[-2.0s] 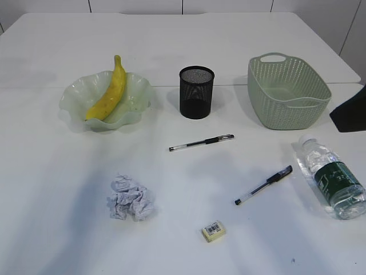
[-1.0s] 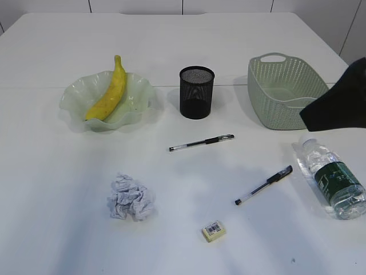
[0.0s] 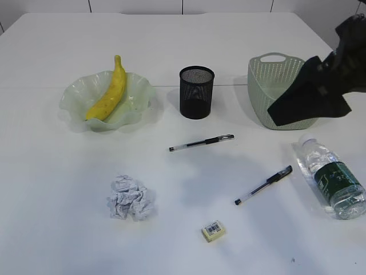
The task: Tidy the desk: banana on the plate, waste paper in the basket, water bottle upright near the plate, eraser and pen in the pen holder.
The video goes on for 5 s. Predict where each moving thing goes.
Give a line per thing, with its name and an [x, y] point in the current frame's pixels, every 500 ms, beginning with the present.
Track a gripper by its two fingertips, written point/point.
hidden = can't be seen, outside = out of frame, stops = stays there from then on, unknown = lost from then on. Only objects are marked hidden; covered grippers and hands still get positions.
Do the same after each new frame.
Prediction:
crumpled waste paper: [131, 198] [131, 198] [131, 198] [131, 198] [131, 198] [131, 198] [131, 198] [131, 198] [133, 198] [134, 197] [131, 189]
robot's right gripper: [276, 118]/[300, 101] [228, 149]/[248, 127] [196, 165]/[216, 145] [161, 169]/[181, 149] [134, 184]/[151, 159] [139, 194]/[153, 166] [133, 199]/[147, 172] [128, 202]/[142, 176] [123, 210]/[136, 183] [131, 206]/[137, 192] [131, 201]/[132, 197]

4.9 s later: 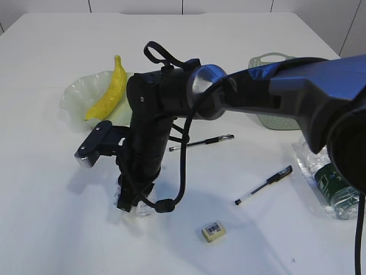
crumpled waste paper: [135, 196] [118, 169] [114, 165] [119, 140] [124, 119] [138, 110] [155, 103] [171, 96] [197, 81] [231, 66] [269, 52]
robot's right gripper: [133, 201]/[134, 197] [115, 174]/[117, 170] [113, 168]/[115, 165] [116, 142]/[119, 139] [122, 118]/[125, 116] [137, 108]/[140, 106] [150, 101]/[154, 100] [170, 94]/[173, 93] [198, 77]/[201, 76] [229, 64]/[232, 63] [271, 51]/[274, 51]

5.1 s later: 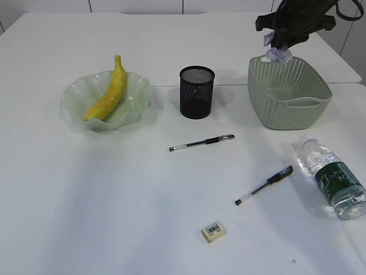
crumpled waste paper: [278, 49] [287, 50] [298, 52] [294, 69] [289, 80] [283, 86] [277, 91] stops
robot's right gripper: [275, 49]/[278, 48] [284, 47]/[287, 47] [298, 51]/[301, 50] [293, 74]/[296, 74] [290, 79]/[293, 79] [278, 76]/[293, 77] [279, 73]/[295, 74] [295, 41]/[313, 42] [305, 16]/[331, 18] [317, 3]/[345, 6] [316, 24]/[344, 26]

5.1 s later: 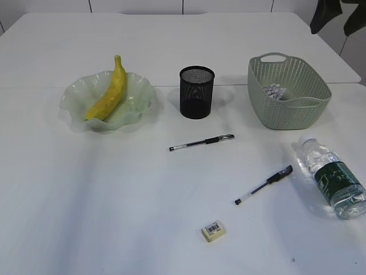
robot's right gripper: [318, 29]/[346, 30] [325, 49]/[354, 48] [327, 100]/[356, 98] [330, 110]/[360, 107] [325, 134]/[354, 132] [322, 142]/[351, 140] [318, 153]/[346, 151] [316, 165]/[344, 162] [313, 163]/[341, 160] [312, 163]/[340, 160] [312, 167]/[339, 164]

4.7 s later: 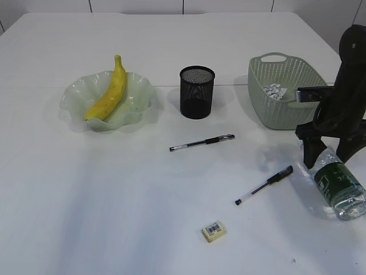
water bottle with green label: [333, 179] [333, 179] [338, 179] [340, 179] [334, 166] [339, 164] [348, 155] [351, 142] [327, 127] [293, 100] [257, 63]
robot's right gripper: [312, 166]/[339, 163] [312, 167]/[339, 164] [321, 168]/[342, 164] [324, 167]/[341, 164] [319, 153]/[336, 150] [322, 148]/[340, 146] [336, 148]/[356, 146] [344, 126]/[365, 125] [312, 118]/[330, 119] [275, 88]/[288, 90] [244, 41]/[252, 46]

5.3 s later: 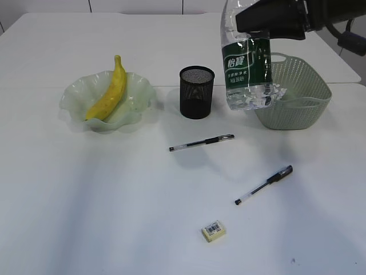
water bottle with green label: [246, 46] [237, 39] [228, 33] [221, 27] [222, 26] [221, 25] [221, 24] [221, 24] [221, 25] [212, 27] [203, 28]
robot's left gripper: outside outside outside outside outside outside outside [47, 0]/outside [58, 49]/[59, 49] [60, 68]/[63, 69] [61, 72]/[63, 74]
robot's right gripper: [240, 25]/[247, 33] outside/[241, 10] outside/[239, 6] outside/[223, 7] outside/[223, 7] outside/[223, 5] outside/[222, 5] outside/[222, 4] outside/[222, 4] outside/[220, 4] outside/[200, 3]

